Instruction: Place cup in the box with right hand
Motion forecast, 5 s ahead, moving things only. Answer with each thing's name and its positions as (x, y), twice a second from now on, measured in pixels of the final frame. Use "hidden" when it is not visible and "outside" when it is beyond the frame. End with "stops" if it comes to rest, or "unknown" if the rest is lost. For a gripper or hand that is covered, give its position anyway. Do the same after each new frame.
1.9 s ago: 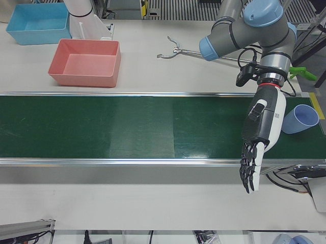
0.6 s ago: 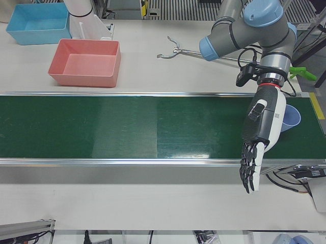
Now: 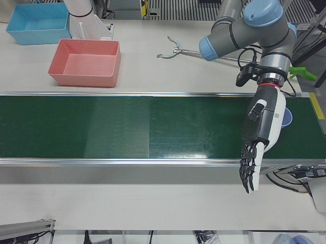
blue plastic cup: (275, 119) (268, 119) (261, 119) (254, 119) (248, 119) (241, 119) (235, 118) (228, 118) (221, 118) (214, 118) (208, 118)

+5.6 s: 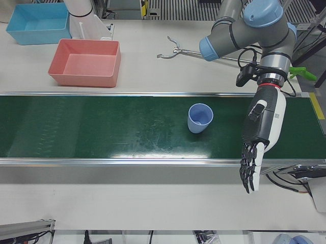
blue plastic cup: (200, 118) (193, 118) (186, 118) (178, 118) (172, 118) (165, 118) (157, 118) (150, 118) (143, 118) (136, 118) (129, 118)

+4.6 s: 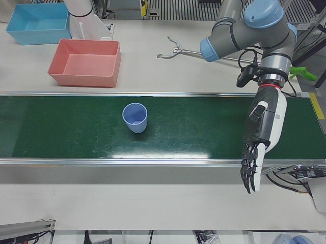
blue plastic cup: (135, 118) (128, 118) (121, 118) (114, 117) (107, 117) (100, 117) (94, 117) (87, 117) (80, 117) (73, 117) (67, 117)

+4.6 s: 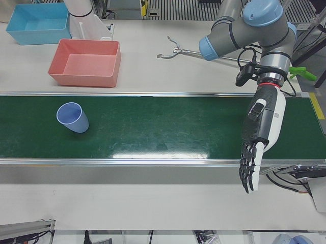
blue plastic cup: (72, 117) (66, 117) (59, 117) (52, 117) (45, 117) (39, 117) (32, 117) (25, 117) (19, 117) (13, 117) (8, 117)

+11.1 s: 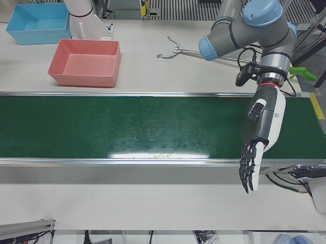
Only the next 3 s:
blue plastic cup: hidden hidden hidden (67, 46) (79, 56) (92, 66) (102, 75)

